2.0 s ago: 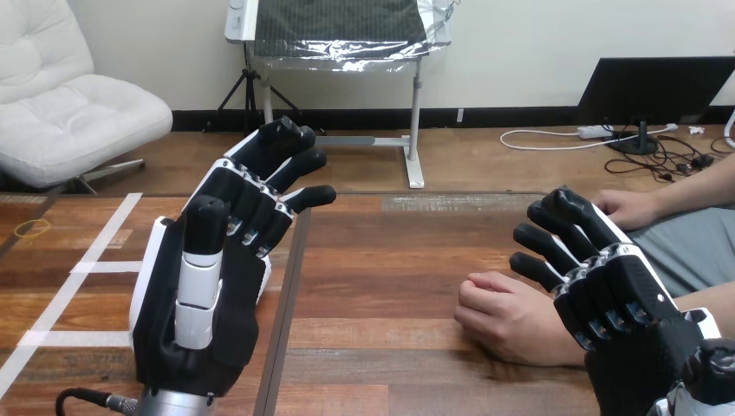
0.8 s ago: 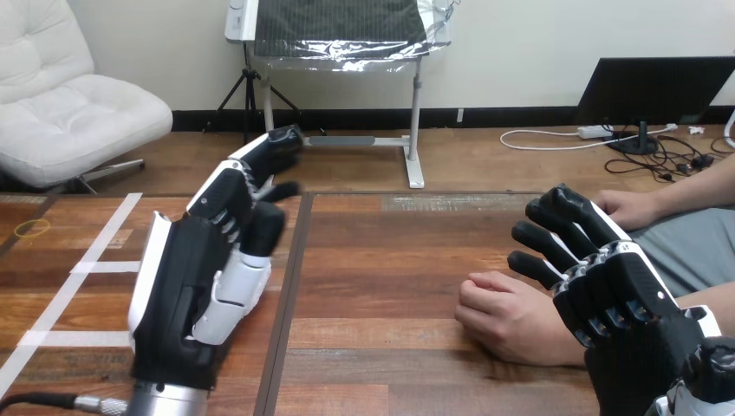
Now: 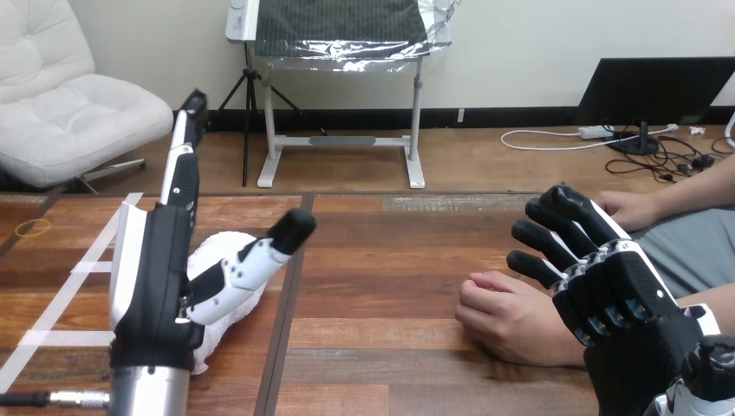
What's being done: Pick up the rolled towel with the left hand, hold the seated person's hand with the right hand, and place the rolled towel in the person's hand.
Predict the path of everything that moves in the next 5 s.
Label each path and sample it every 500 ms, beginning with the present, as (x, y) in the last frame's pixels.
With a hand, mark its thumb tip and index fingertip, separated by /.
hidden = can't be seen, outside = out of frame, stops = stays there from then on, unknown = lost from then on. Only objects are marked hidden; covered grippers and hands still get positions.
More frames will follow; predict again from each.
left robot hand: (307, 217)/(200, 95) (312, 237)/(196, 115) (301, 246)/(189, 132) (297, 248)/(189, 147) (287, 246)/(181, 151) (280, 251)/(179, 163) (272, 255)/(173, 175) (278, 261)/(185, 188) (289, 268)/(201, 207) (296, 262)/(212, 204) (300, 252)/(218, 195)

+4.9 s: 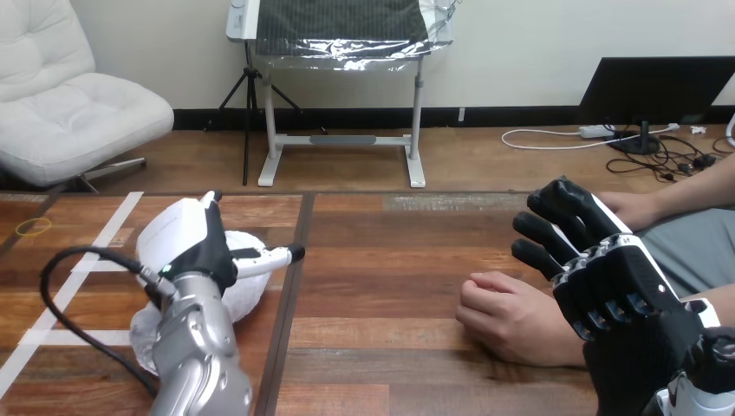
left robot hand: (301, 251)/(218, 194) (296, 257)/(216, 199) (284, 269)/(203, 206) (278, 271)/(193, 203) (271, 265)/(182, 197) (270, 270)/(180, 205) (274, 285)/(188, 230) (280, 292)/(196, 242) (282, 290)/(201, 246) (279, 297)/(204, 249) (276, 301)/(205, 249)
right robot hand: (719, 334)/(557, 183) (720, 334)/(559, 182) (720, 334)/(559, 182) (720, 336)/(555, 183) (722, 336)/(558, 184) (721, 336)/(555, 183) (722, 336)/(555, 183) (725, 336)/(560, 182) (731, 338)/(566, 177) (733, 343)/(568, 170) (733, 347)/(572, 168)

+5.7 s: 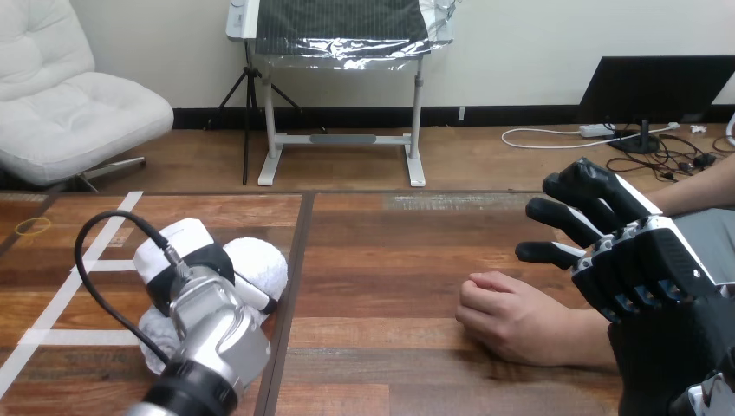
rolled white towel: (214, 307) (227, 313) (252, 321) (283, 322) (302, 305) (286, 245) (235, 172) (219, 156) (203, 141) (191, 130) (196, 138)
left robot hand: (273, 307)/(207, 249) (289, 310)/(220, 253) (305, 308)/(243, 257) (335, 302)/(271, 252) (356, 282)/(286, 229) (340, 221)/(254, 168) (290, 146)/(179, 103) (275, 131)/(157, 93) (260, 115)/(135, 84) (249, 103)/(118, 77) (251, 109)/(124, 86)
right robot hand: (733, 352)/(578, 165) (733, 350)/(578, 167) (733, 344)/(581, 169) (711, 313)/(577, 180) (675, 307)/(564, 188) (629, 297)/(545, 188) (605, 284)/(539, 182) (586, 296)/(541, 187) (567, 309)/(543, 191) (552, 323)/(546, 199) (550, 344)/(553, 219)

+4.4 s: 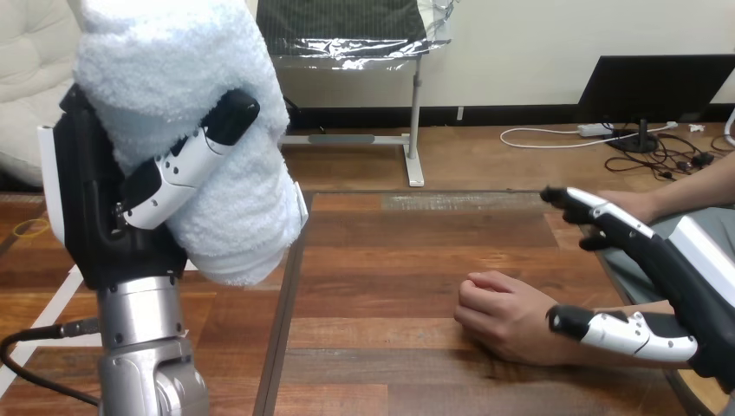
rolled white towel: (191, 129) (194, 136) (202, 146) (211, 155) stops
left robot hand: (248, 102)/(117, 76) (250, 107)/(122, 84) (254, 117)/(132, 94) (262, 128)/(145, 102) stops
right robot hand: (552, 318)/(544, 194) (549, 341)/(551, 216) (552, 355)/(558, 231) (554, 364)/(559, 244) (557, 377)/(558, 259) (564, 381)/(558, 264) (568, 381)/(553, 266) (572, 381)/(553, 269) (577, 380)/(554, 273) (583, 382)/(558, 278) (589, 383)/(563, 279)

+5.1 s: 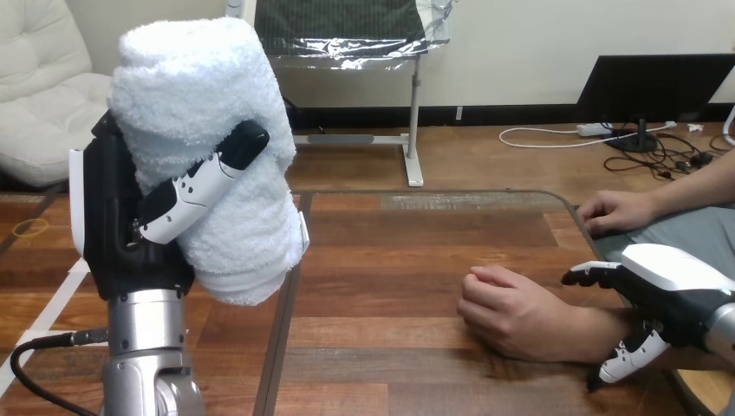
rolled white towel: (209, 160) (207, 160) (206, 160) (205, 160) (200, 159) (194, 157) stops
left robot hand: (260, 130)/(142, 106) (258, 130)/(140, 106) (257, 130)/(139, 106) (257, 130)/(138, 106) (252, 129)/(134, 106) (245, 128)/(127, 107) stops
right robot hand: (590, 383)/(564, 279) (596, 386)/(567, 286) (599, 387)/(572, 291) (598, 386)/(576, 299) (599, 383)/(583, 305) (601, 380)/(590, 308) (601, 378)/(594, 309) (602, 378)/(596, 309) (603, 378)/(599, 309) stops

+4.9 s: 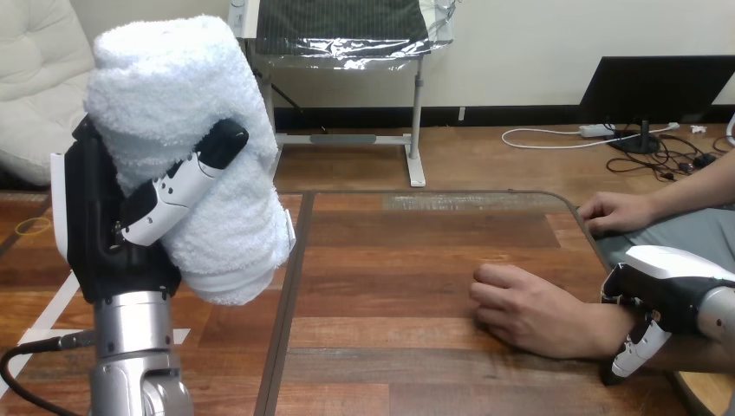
rolled white towel: (189, 157) (189, 157) (189, 157) (189, 157) (189, 157) (199, 163) (219, 176) (236, 185) (257, 191) (280, 199) (303, 207)
left robot hand: (240, 128)/(123, 108) (240, 128)/(123, 108) (240, 128)/(123, 108) (240, 128)/(123, 108) (240, 128)/(123, 108) (248, 133)/(132, 113) (265, 146)/(156, 119) (282, 154)/(179, 125) (299, 159)/(207, 132) (319, 165)/(237, 138) (340, 171)/(265, 145)
right robot hand: (605, 378)/(603, 308) (606, 379)/(605, 308) (610, 381)/(608, 309) (616, 384)/(614, 309) (617, 379)/(617, 305) (619, 365)/(618, 290) (614, 346)/(613, 269) (608, 332)/(606, 252) (604, 324)/(601, 244) (601, 318)/(597, 237) (597, 315)/(594, 234)
human hand on the left: (481, 269)/(474, 278) (480, 268)/(474, 276) (481, 268)/(475, 275) (485, 270)/(478, 276) (482, 269)/(474, 274) (482, 253)/(467, 257) (480, 233)/(450, 243) (472, 221)/(441, 241) (465, 218)/(437, 242) (459, 217)/(433, 244) (455, 216)/(428, 244)

